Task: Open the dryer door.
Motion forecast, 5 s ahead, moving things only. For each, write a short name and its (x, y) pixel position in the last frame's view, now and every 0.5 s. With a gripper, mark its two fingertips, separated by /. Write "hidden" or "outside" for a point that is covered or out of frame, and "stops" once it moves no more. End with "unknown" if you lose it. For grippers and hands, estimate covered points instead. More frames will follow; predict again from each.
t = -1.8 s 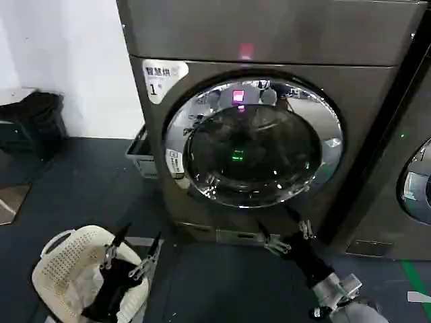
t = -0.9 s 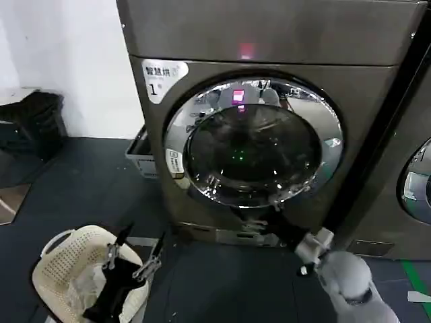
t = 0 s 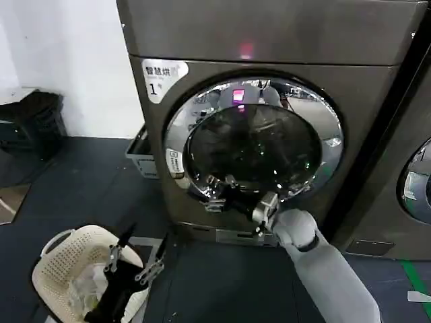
round glass dryer door: (254, 143) (254, 143) (254, 143) (254, 143) (252, 148) (250, 154) (251, 166) (255, 176) (260, 186) (266, 196) (269, 201)
robot's left gripper: (135, 227)/(167, 238) (136, 228)/(168, 239) (137, 228)/(169, 239) (132, 227)/(164, 237) (126, 221)/(156, 230) (105, 208)/(134, 216) (101, 194)/(129, 202) (116, 188)/(141, 199) (128, 184)/(152, 195) (154, 180)/(176, 195) (187, 193)/(207, 212)
robot's right gripper: (190, 186)/(206, 168) (177, 181)/(192, 163) (170, 177)/(185, 160) (163, 184)/(177, 165) (163, 197)/(174, 175) (164, 217)/(173, 191) (175, 246)/(177, 216) (197, 279)/(192, 244) (218, 296)/(211, 260) (238, 310)/(231, 271) (275, 284)/(274, 250)

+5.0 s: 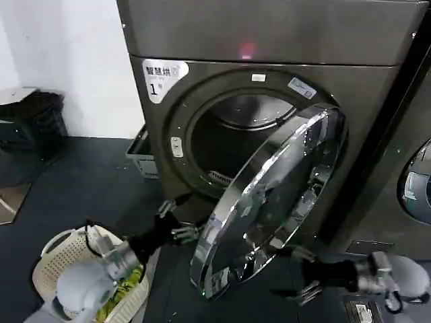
round glass dryer door: (269, 201) (272, 204) (290, 220) (328, 236) (362, 239) (390, 238) (406, 232) (414, 224) (418, 215) (419, 208) (419, 205)
robot's left gripper: (187, 193)/(207, 212) (211, 205)/(230, 228) (233, 216)/(252, 243) (260, 234)/(278, 266) (291, 239)/(310, 272) (325, 235)/(346, 268) (344, 226)/(368, 257) (361, 221)/(387, 253) (371, 208)/(398, 238) (375, 199)/(403, 227) (374, 195)/(402, 222)
robot's right gripper: (275, 284)/(274, 250) (359, 229)/(368, 205) outside outside outside outside outside outside outside outside outside

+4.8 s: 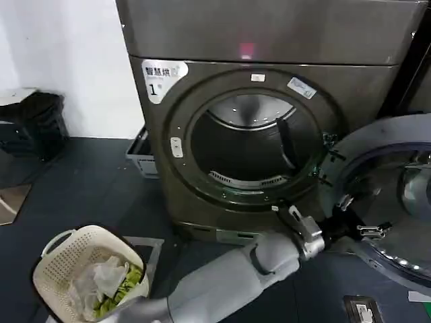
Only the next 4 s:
robot's left gripper: (374, 195)/(402, 222) (367, 195)/(394, 223) (338, 203)/(363, 234) (264, 217)/(282, 244) (201, 238)/(215, 264) (157, 245)/(164, 273) (110, 254)/(110, 283) (79, 259)/(75, 290) (77, 258)/(73, 288)

